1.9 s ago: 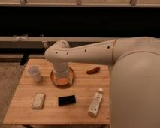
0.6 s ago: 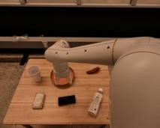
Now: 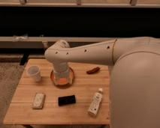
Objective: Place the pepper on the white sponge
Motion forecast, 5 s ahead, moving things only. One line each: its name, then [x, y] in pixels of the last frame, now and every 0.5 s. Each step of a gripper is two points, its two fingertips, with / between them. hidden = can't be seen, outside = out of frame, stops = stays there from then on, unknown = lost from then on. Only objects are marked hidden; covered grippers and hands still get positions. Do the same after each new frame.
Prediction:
dark red pepper: [93, 70] [93, 70] [93, 70] [93, 70] [93, 70] [93, 70] [93, 71] [92, 71] [90, 71] [87, 73] [85, 74]
robot's right gripper: [56, 85]/[72, 83] [56, 85]/[72, 83] [61, 82]/[76, 82] [73, 72]/[86, 73] [83, 65]/[95, 68] [89, 66]/[99, 69] [89, 67]/[99, 71] [88, 68]/[98, 72] [88, 70]/[95, 72] [90, 71]/[91, 72] [85, 73]/[86, 73]

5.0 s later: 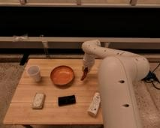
dark red pepper: [85, 74] [75, 78] [67, 81] [67, 81] [67, 82] [60, 88] [51, 93] [44, 96] [39, 99] [38, 100] [37, 100]
robot's right gripper: [85, 73]/[86, 73] [76, 76]/[77, 77] [67, 80]/[68, 80] [67, 80]/[68, 80] [67, 80]/[68, 80] [61, 85]/[62, 85] [48, 94]/[49, 93] [39, 96]/[40, 95] [36, 98]/[37, 97] [33, 101]/[37, 98] [27, 104]/[41, 94]

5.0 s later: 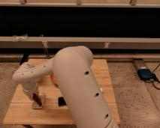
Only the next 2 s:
dark red pepper: [37, 100] [36, 99] [36, 96] stops
white sponge: [39, 101] [38, 100] [39, 96] stops
robot's right gripper: [27, 104]/[41, 94] [25, 105]/[41, 93] [26, 104]/[42, 93] [26, 102]/[43, 91] [26, 102]/[43, 90]

